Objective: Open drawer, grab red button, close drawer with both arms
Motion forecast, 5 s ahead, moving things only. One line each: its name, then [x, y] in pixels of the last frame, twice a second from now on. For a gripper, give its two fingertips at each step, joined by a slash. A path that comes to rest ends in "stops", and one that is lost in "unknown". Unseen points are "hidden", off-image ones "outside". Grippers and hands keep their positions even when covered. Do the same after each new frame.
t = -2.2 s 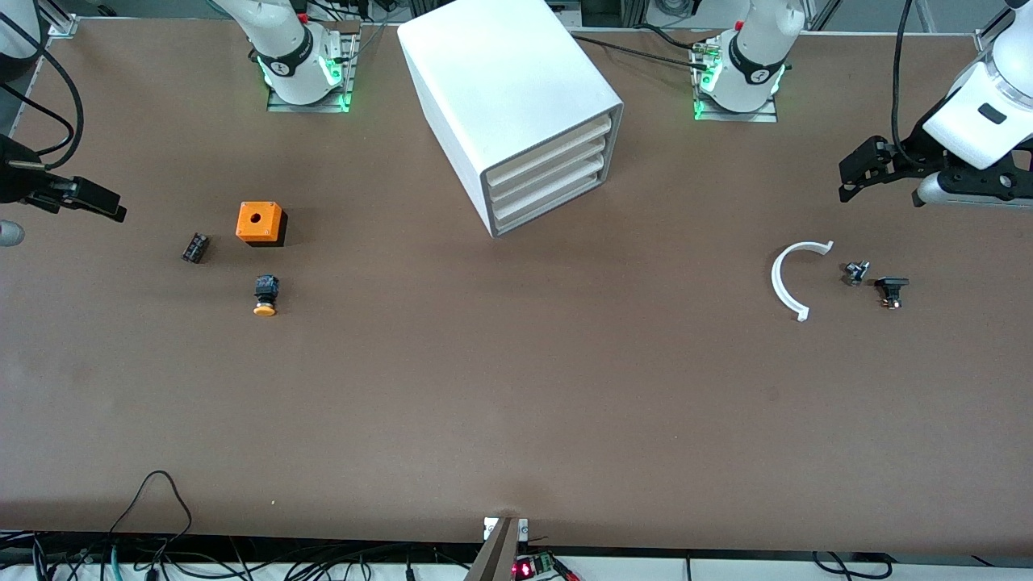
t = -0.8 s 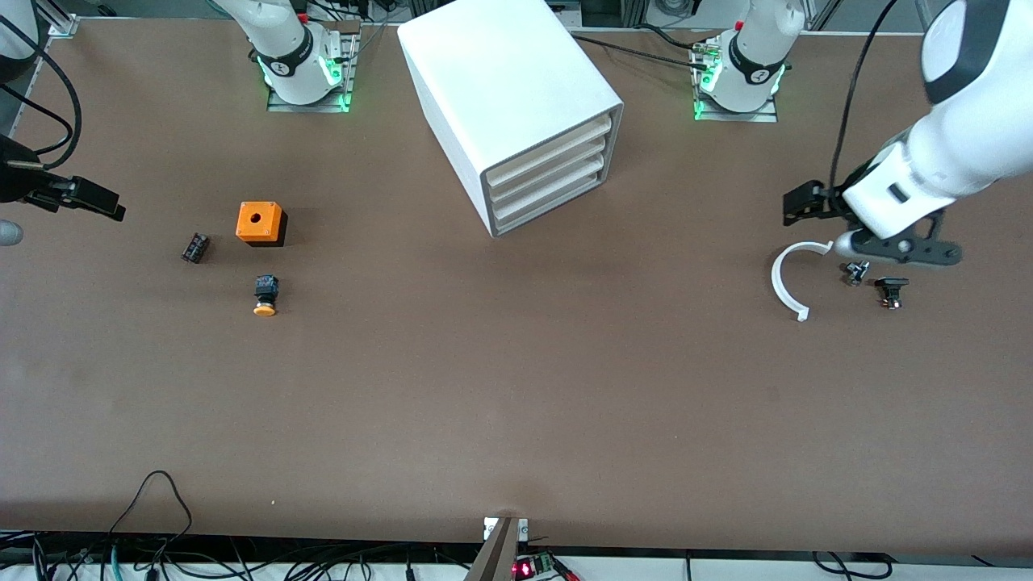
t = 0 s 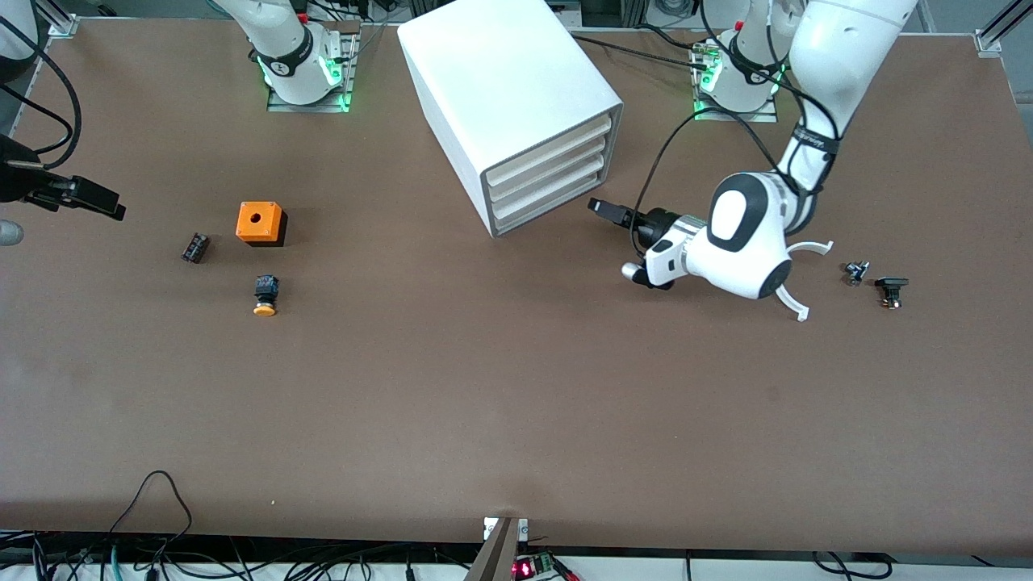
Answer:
white drawer: [526, 123] [526, 123] [527, 124] [549, 163] [572, 202] [576, 210] stops
robot's left gripper: [592, 204]/[619, 214] [566, 170]/[590, 184] [562, 159]/[580, 169] [593, 207]/[600, 211] [618, 249]/[637, 258] [746, 263]/[780, 282] [857, 197]/[917, 215] [846, 200]/[910, 210] [846, 200]/[911, 210] [852, 203]/[916, 213] [868, 193]/[935, 202]
robot's right gripper: [59, 206]/[120, 214] [57, 206]/[117, 214] [57, 206]/[117, 214] [54, 206]/[115, 213] [56, 206]/[116, 213] [138, 236]/[198, 232] [270, 291]/[326, 273] [411, 282]/[458, 252] [497, 277]/[534, 242] [540, 248]/[566, 209] [532, 241]/[547, 201]

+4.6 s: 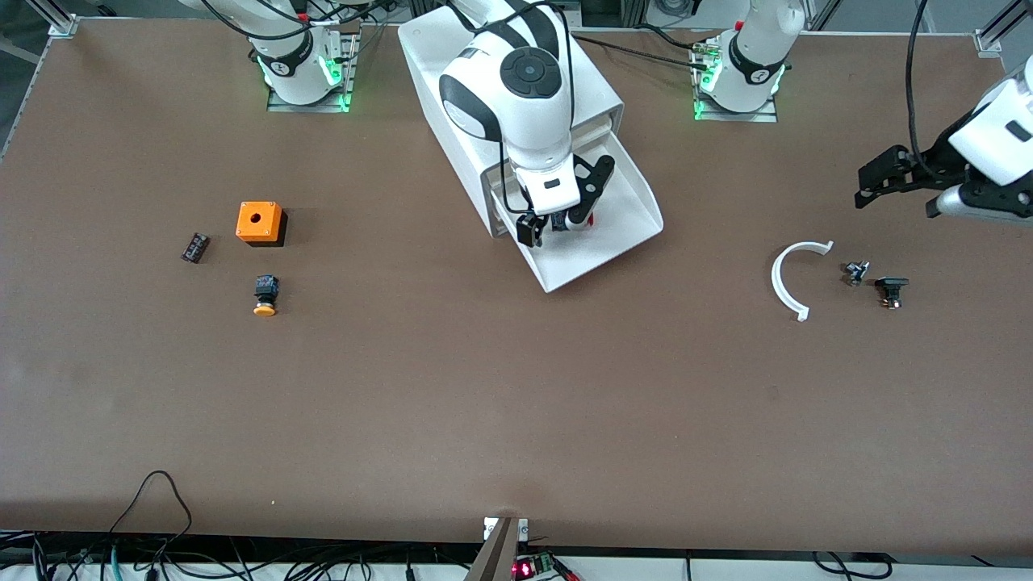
red push button: [571, 218] [571, 218] [571, 218] [571, 218] [571, 218] [571, 218] [579, 218] [557, 230] [470, 273] [378, 302] [331, 306]
robot's left gripper: [859, 202]/[924, 211] [869, 195]/[936, 204] [877, 198]/[943, 205] [878, 198]/[944, 205] [876, 198]/[943, 205] [884, 199]/[951, 205] [882, 200]/[948, 207] [853, 225]/[916, 231] [747, 289]/[799, 284] [669, 309]/[711, 295] [616, 296]/[655, 280]
robot's right gripper: [535, 244]/[558, 205] [537, 238]/[550, 198] [547, 242]/[555, 202] [553, 242]/[560, 202] [556, 248]/[563, 209] [559, 243]/[563, 218] [567, 235]/[570, 216] [556, 237]/[562, 217] [455, 290]/[472, 272] [348, 307]/[372, 299] [308, 298]/[331, 298]

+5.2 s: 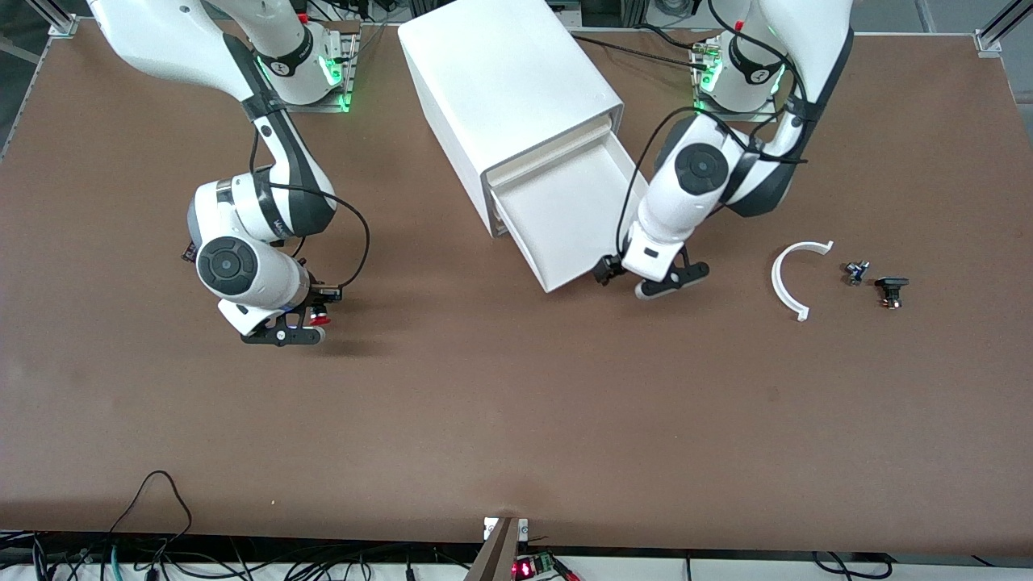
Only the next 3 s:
white drawer: [576, 210] [555, 174] [534, 138] [529, 129] stops
robot's left gripper: [603, 280]/[642, 266] [568, 232]/[609, 222] [551, 197]/[592, 190] [561, 209]/[603, 199] [664, 262]/[706, 244] [828, 209]/[888, 207] [850, 199]/[914, 201]
robot's right gripper: [304, 298]/[326, 299] [310, 298]/[329, 299] [293, 293]/[328, 300] [251, 288]/[299, 301] [168, 275]/[224, 292] [77, 268]/[143, 273] [39, 243]/[104, 249]

